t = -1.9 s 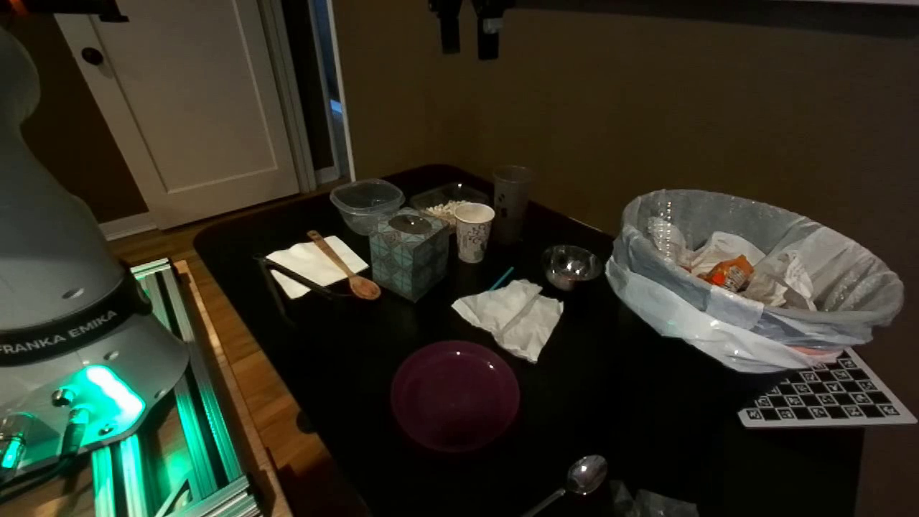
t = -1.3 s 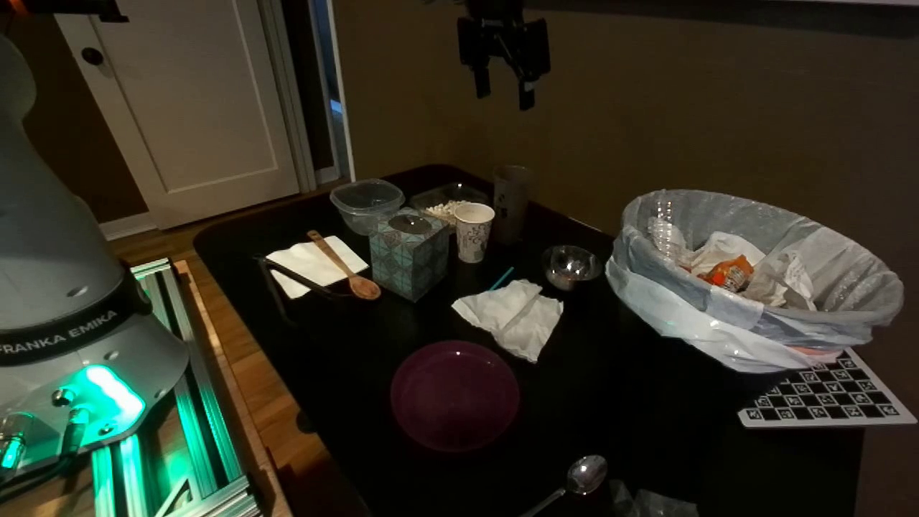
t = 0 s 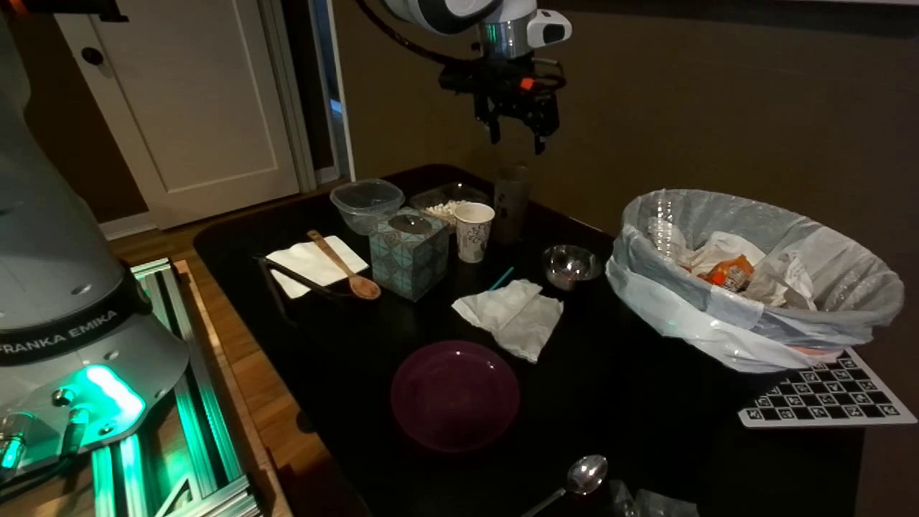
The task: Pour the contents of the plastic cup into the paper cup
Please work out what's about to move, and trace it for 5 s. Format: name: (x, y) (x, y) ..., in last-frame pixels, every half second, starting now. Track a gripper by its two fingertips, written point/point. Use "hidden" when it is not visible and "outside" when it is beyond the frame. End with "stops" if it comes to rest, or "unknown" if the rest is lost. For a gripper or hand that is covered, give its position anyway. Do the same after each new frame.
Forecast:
translucent plastic cup: (510, 204) (510, 204) (510, 204) (510, 204) (512, 204) (519, 206) (525, 207) (532, 209) (536, 211) stops
gripper: (539, 152)/(498, 143) (551, 175)/(512, 167) (561, 180)/(524, 173) (561, 182)/(526, 175) (548, 187)/(533, 184) (542, 184)/(538, 183) (544, 181)/(541, 181) (554, 175)/(551, 175) (562, 187)/(557, 186) (565, 197)/(540, 189) (571, 204)/(544, 192)

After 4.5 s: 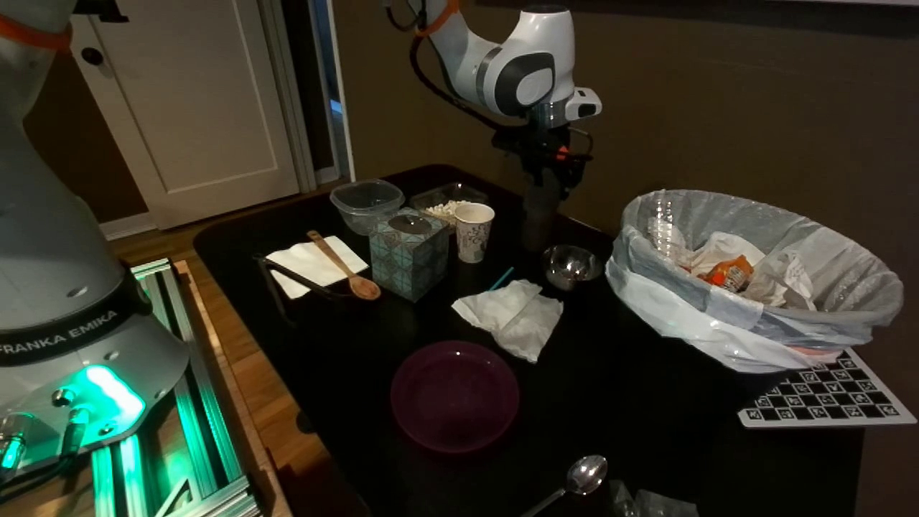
translucent plastic cup: (538, 213) (538, 213) (538, 213) (538, 213) (539, 212) (541, 209) (539, 203) (537, 197) (534, 191) (527, 195) (526, 198)
gripper: (565, 197)/(541, 189) (571, 203)/(542, 191) (572, 206)/(552, 195) (570, 204)/(553, 193) (563, 199)/(561, 198) (564, 198)/(562, 197) (566, 180)/(565, 179) (563, 180)/(561, 179) (557, 176)/(555, 175) (550, 179)/(548, 178) (548, 176)/(545, 176)

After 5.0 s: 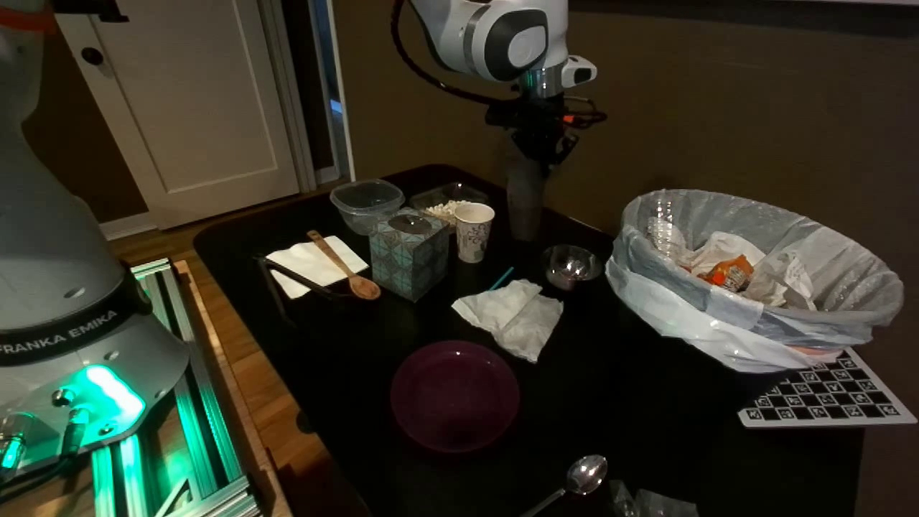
gripper: (548, 176)/(545, 176) (547, 171)/(544, 171) (541, 163)/(538, 164) (531, 161)/(528, 162) (529, 157)/(527, 159) (528, 144)/(525, 146) (520, 148)/(518, 150) (520, 153)/(517, 155) (518, 156)/(516, 158) (513, 158)/(511, 160) (512, 161)/(510, 163)

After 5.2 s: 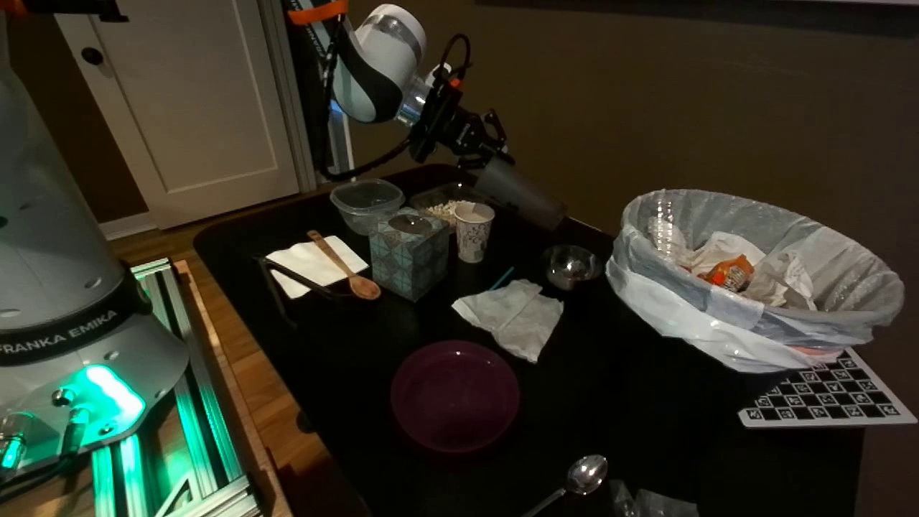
gripper: (514, 160)/(513, 162) (514, 155)/(513, 158) (515, 155)/(513, 158) (517, 157)/(516, 160) (523, 163)/(521, 165) (521, 170)/(519, 173) (532, 167)/(530, 168) (540, 159)/(538, 161) (542, 162)/(539, 163) (541, 174)/(539, 174) (543, 183)/(541, 183)

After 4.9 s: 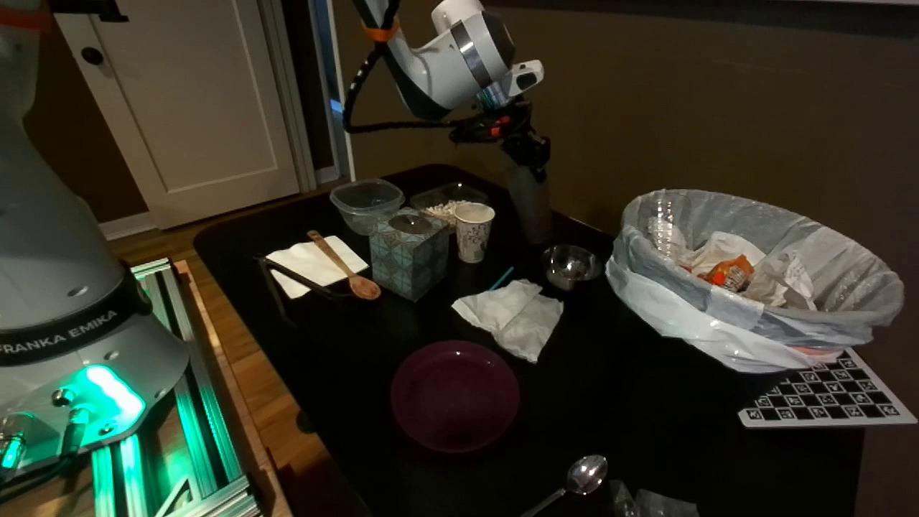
gripper: (543, 179)/(542, 179) (543, 186)/(541, 186) (541, 193)/(539, 192) (538, 194)/(536, 193) (536, 197)/(534, 196) (538, 200)/(533, 195) (551, 192)/(536, 178) (561, 177)/(535, 163) (560, 154)/(527, 147) (556, 122)/(518, 117) (541, 105)/(502, 101)

